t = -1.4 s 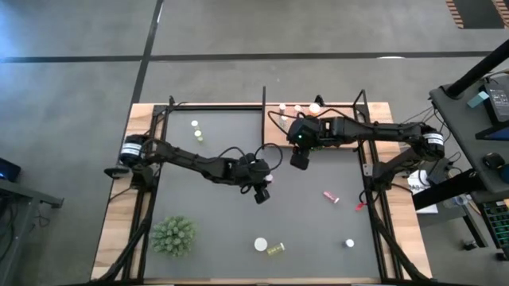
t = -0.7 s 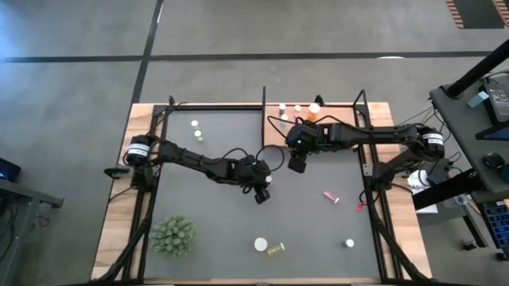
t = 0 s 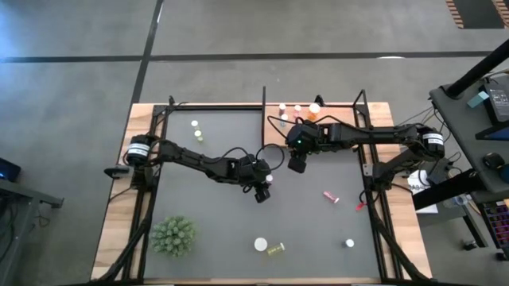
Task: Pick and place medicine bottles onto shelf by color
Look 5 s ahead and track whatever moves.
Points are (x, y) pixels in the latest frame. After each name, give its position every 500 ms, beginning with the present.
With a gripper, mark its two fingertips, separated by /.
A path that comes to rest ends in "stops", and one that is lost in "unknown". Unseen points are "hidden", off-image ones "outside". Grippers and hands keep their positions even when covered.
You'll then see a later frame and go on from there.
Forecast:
small pink bottle: (269, 180) (269, 180) (269, 180) (269, 180) (269, 180) (269, 180) (278, 165) (290, 147) (301, 128) (299, 125) (299, 123)
robot's left gripper: (266, 175)/(270, 184) (254, 169)/(258, 181) (229, 169)/(236, 178) stops
robot's right gripper: (290, 151)/(292, 144) (285, 153)/(287, 146) (273, 171)/(273, 164) (271, 176)/(272, 165) (267, 182)/(267, 172) (267, 184)/(266, 174) (267, 181)/(267, 176) (281, 157)/(282, 151) (297, 128)/(301, 124) (294, 124)/(298, 121) (296, 119)/(301, 116)

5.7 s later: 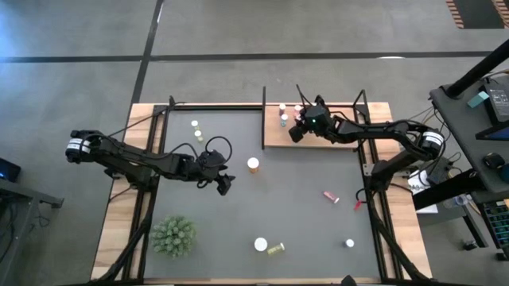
large orange bottle: (253, 166) (253, 166) (253, 166) (253, 166) (253, 166) (253, 166) (253, 166) (253, 166) (253, 161) (251, 155) (251, 154)
robot's left gripper: (228, 168)/(235, 177) (228, 168)/(235, 177) (228, 168)/(235, 177) (232, 167)/(238, 177) (229, 168)/(235, 177) (222, 173)/(228, 183) (217, 174)/(223, 183) (217, 174)/(223, 183) (217, 173)/(223, 182) (217, 173)/(223, 182) (214, 175)/(220, 185)
robot's right gripper: (295, 118)/(300, 115) (295, 118)/(300, 115) (294, 117)/(299, 113) (297, 115)/(302, 110) (273, 159)/(275, 151) (259, 173)/(261, 159) (250, 168)/(254, 155) (250, 165)/(254, 152) (249, 163)/(253, 152) (254, 165)/(253, 152) (253, 161)/(249, 149)

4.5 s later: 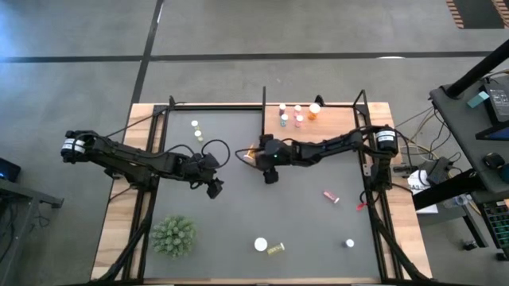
large orange bottle: (251, 154) (251, 154) (251, 154) (251, 153) (251, 153) (251, 154) (253, 160) (258, 174) (257, 179) (251, 184) (228, 192)
robot's left gripper: (217, 173)/(223, 182) (214, 175)/(219, 185) (222, 168)/(228, 178) (239, 154)/(246, 164) (248, 151)/(256, 159) (245, 152)/(254, 159) (249, 155)/(255, 161) (256, 177)/(259, 184) (256, 181)/(259, 188) (252, 188)/(255, 194) (223, 192)/(228, 197)
robot's right gripper: (254, 165)/(253, 152) (253, 161)/(249, 148) (259, 162)/(256, 150) (268, 170)/(266, 158) (272, 168)/(271, 156) (275, 169)/(274, 157) (278, 169)/(277, 157) (288, 161)/(288, 149) (289, 162)/(290, 151) stops

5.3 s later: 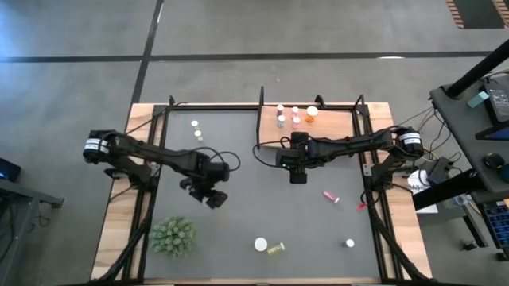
large orange bottle: (208, 199) (211, 207) (215, 207) (217, 206) (220, 204) (223, 202) (223, 200) (223, 200) (224, 200) (225, 200) (232, 197)
robot's left gripper: (206, 204)/(213, 208) (205, 210)/(212, 214) (211, 210)/(218, 214) (211, 209)/(218, 212) (216, 207)/(224, 210) (217, 206)/(226, 208) (219, 204)/(232, 208) (216, 202)/(225, 212) (214, 201)/(219, 215) (215, 195)/(219, 208) (223, 193)/(225, 199)
robot's right gripper: (292, 163)/(293, 151) (292, 163)/(293, 151) (292, 163)/(293, 151) (291, 162)/(292, 151) (287, 162)/(288, 150) (285, 162)/(286, 150) (284, 161)/(285, 149) stops

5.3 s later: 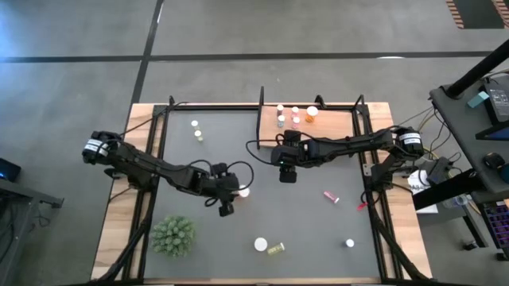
large orange bottle: (242, 192) (254, 199) (254, 199) (254, 199) (254, 195) (254, 189) (253, 182) (244, 168) (238, 161) (236, 169) (241, 172)
robot's left gripper: (237, 188)/(239, 195) (239, 189)/(240, 195) (250, 189)/(250, 201) (261, 195)/(258, 209) (258, 192)/(257, 206) (259, 192)/(258, 200) (257, 177)/(258, 186) (248, 160)/(252, 168) (240, 154)/(245, 162) (238, 161)/(243, 169) (244, 177)/(246, 185)
robot's right gripper: (280, 161)/(281, 149) (278, 160)/(279, 148) (278, 160)/(279, 148) (276, 160)/(277, 148) (275, 159)/(277, 147) (274, 159)/(276, 147) (274, 159)/(275, 147) (255, 152)/(259, 140) (253, 156)/(256, 143) (254, 168)/(255, 155) (256, 186)/(253, 173)

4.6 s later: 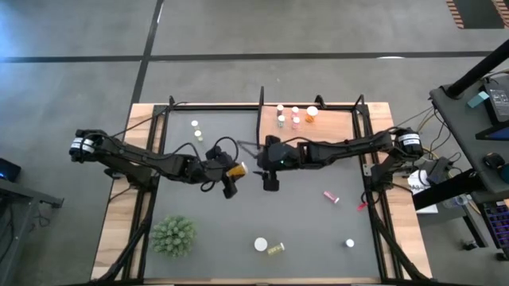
large orange bottle: (236, 171) (242, 173) (248, 174) (252, 176) (252, 176) (252, 176) (253, 176) (253, 176) (253, 176) (266, 168) (275, 162)
robot's left gripper: (240, 166)/(244, 174) (246, 177)/(248, 185) (256, 170)/(257, 180) (256, 171)/(257, 180) (256, 171)/(257, 180) (256, 171)/(257, 180) (257, 173)/(257, 183) (257, 174)/(258, 183) (257, 170)/(258, 182) (256, 163)/(258, 181) (253, 161)/(257, 179)
robot's right gripper: (254, 171)/(255, 158) (259, 188)/(255, 174) (265, 183)/(261, 169) (261, 184)/(257, 170) (262, 183)/(258, 167) (260, 183)/(256, 165) (260, 182)/(255, 166) (259, 180)/(256, 168) (259, 179)/(256, 168) (267, 178)/(264, 166) (290, 155)/(290, 144)

